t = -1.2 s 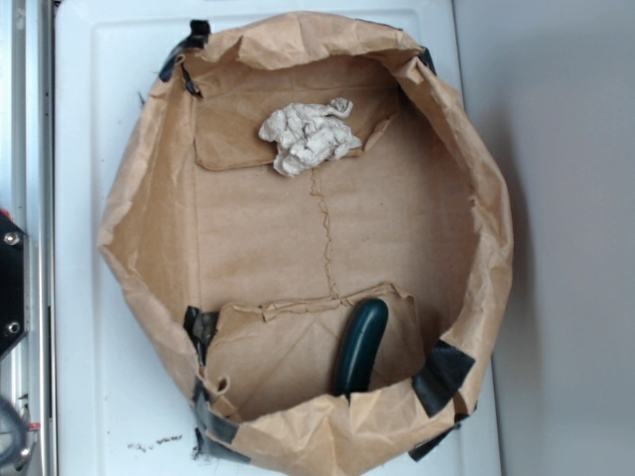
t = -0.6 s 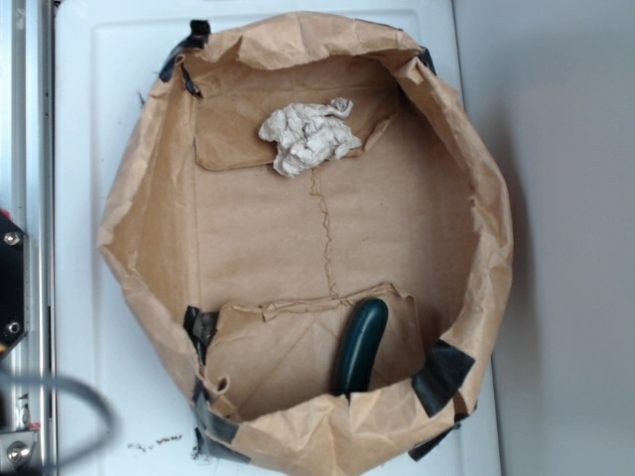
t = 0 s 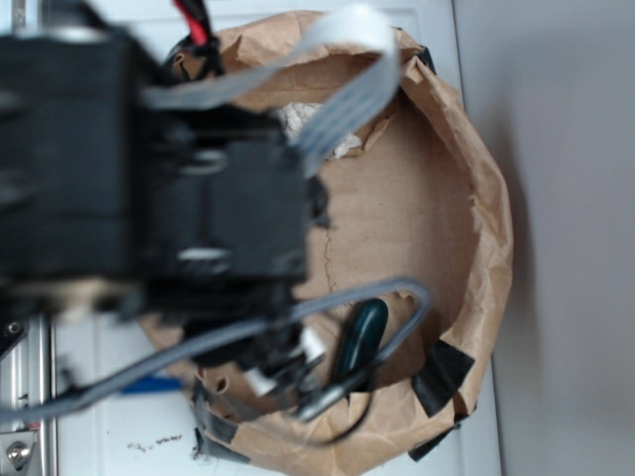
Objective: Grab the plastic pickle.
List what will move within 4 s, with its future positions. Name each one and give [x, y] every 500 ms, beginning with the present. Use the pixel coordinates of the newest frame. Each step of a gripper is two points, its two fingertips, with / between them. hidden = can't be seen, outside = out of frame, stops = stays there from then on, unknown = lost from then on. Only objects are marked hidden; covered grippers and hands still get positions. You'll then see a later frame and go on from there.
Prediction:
dark green plastic pickle: [359, 351] [359, 351] [359, 351] [359, 351] [359, 350] [353, 349] [321, 331] [299, 277] [286, 245]
black robot gripper: [174, 283]/[266, 319] [204, 265]/[294, 302] [256, 240]/[337, 275] [304, 264]/[381, 297] [333, 288]/[402, 317] [330, 309]/[384, 330] [306, 290]/[349, 305] [282, 231]/[329, 248] [268, 196]/[317, 213]

